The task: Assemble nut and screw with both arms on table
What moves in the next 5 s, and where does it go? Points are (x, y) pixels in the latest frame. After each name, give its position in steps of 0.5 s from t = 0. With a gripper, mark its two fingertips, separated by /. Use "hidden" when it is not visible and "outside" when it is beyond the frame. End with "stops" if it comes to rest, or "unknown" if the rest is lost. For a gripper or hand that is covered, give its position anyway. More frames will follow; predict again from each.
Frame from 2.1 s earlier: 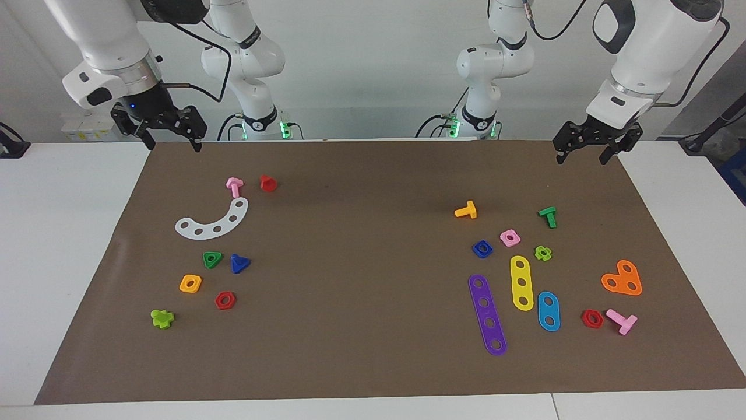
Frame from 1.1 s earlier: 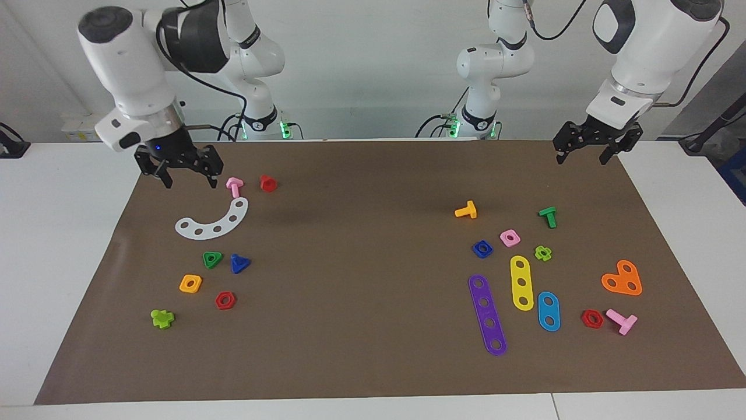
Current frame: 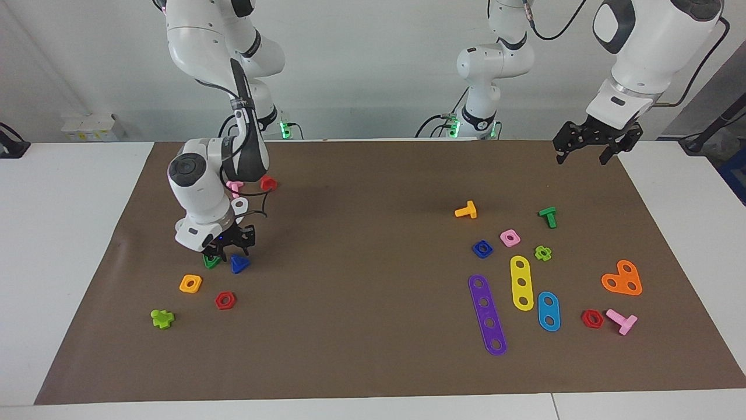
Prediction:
blue triangular screw: (240, 264) (240, 264) (240, 264) (240, 264) (241, 263) (333, 237) (390, 236) (407, 254) stops
robot's left gripper: (562, 160)/(602, 160) (562, 160)/(602, 160) (562, 160)/(602, 160) (562, 160)/(602, 160) (561, 163)/(600, 160) (550, 165)/(589, 163) (543, 170)/(580, 168) (530, 210)/(563, 206) (516, 232)/(545, 226) (488, 246)/(513, 238) (476, 257)/(498, 247)
robot's right gripper: (224, 259)/(246, 253) (229, 259)/(246, 254) (230, 261)/(246, 256) (232, 260)/(239, 258) (247, 252)/(254, 251) (352, 227)/(359, 227) (404, 241)/(410, 241) (403, 251)/(410, 251) (391, 251)/(417, 250) (290, 240)/(329, 241) (197, 201)/(239, 201)

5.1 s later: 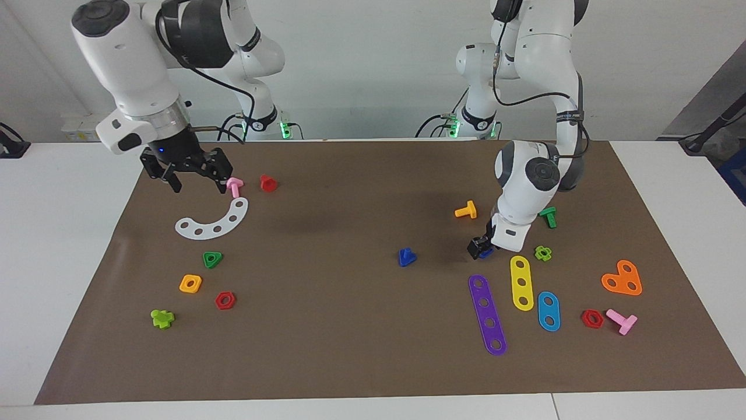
blue square nut: (483, 249) (483, 249) (483, 249) (483, 249) (481, 255) (480, 262) (433, 264) (415, 257) (412, 250) stops
robot's left gripper: (475, 257)/(497, 248) (475, 256)/(494, 246) (476, 255)/(491, 248) (478, 254)/(491, 248) (482, 258)/(495, 252) (458, 269)/(474, 265) (411, 264)/(428, 262) (404, 254)/(420, 252) stops
robot's right gripper: (180, 189)/(222, 190) (168, 169)/(209, 171) (157, 166)/(198, 166) (154, 158)/(196, 158) (163, 158)/(205, 159) stops

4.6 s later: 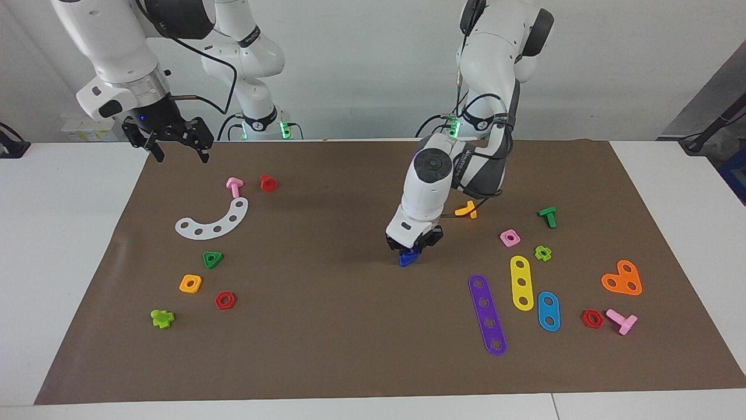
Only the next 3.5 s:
robot's left gripper: (401, 253)/(417, 252) (402, 253)/(418, 251) (401, 254)/(419, 252) (402, 257)/(434, 252) (490, 268)/(524, 261) (538, 228)/(574, 221) (538, 188)/(576, 183) (544, 184)/(584, 180)

